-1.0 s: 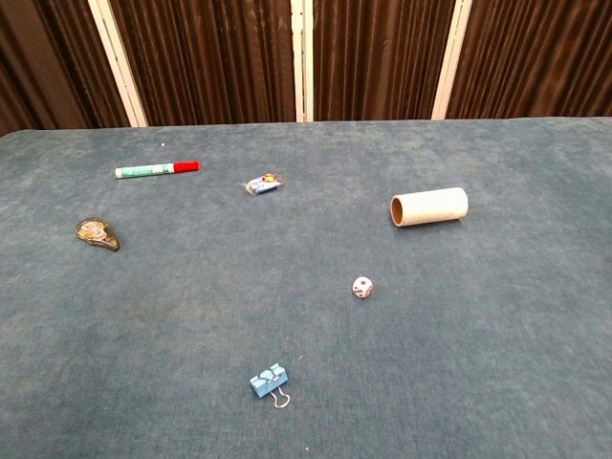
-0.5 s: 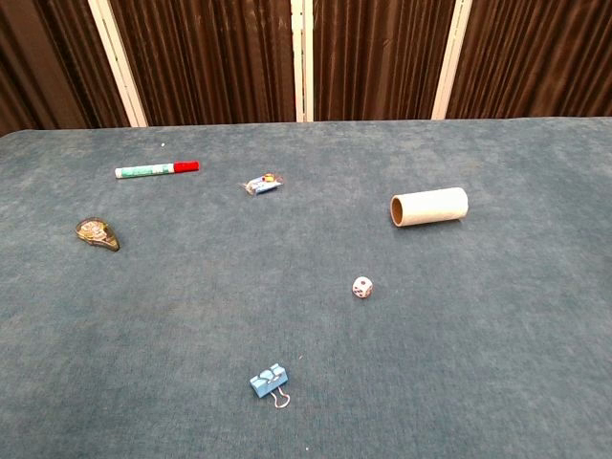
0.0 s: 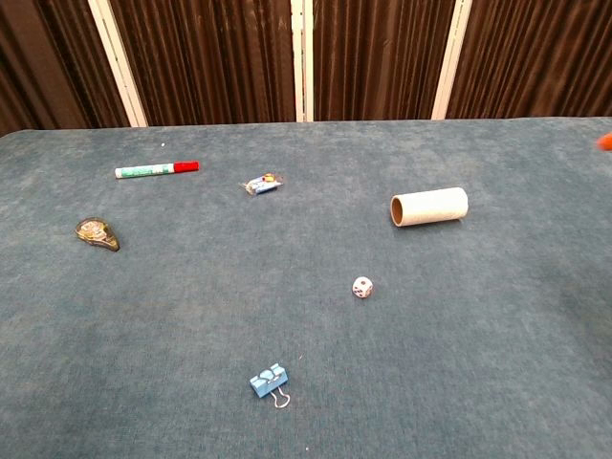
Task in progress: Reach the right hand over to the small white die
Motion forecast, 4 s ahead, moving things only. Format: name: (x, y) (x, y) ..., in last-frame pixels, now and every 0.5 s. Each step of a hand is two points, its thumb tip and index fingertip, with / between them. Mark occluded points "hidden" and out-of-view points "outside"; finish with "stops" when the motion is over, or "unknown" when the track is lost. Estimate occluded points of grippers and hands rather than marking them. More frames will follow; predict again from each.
small white die: (362, 287) (362, 287) (362, 287) (363, 288) (363, 289) (360, 271) (429, 202) (504, 203) (575, 223)
right robot hand with orange fingertips: (610, 206)/(598, 144) (430, 260)/(408, 216) (384, 287)/(366, 251) (373, 295)/(361, 268) (367, 300)/(357, 280) (361, 278)/(355, 262) (449, 176)/(434, 155) outside outside

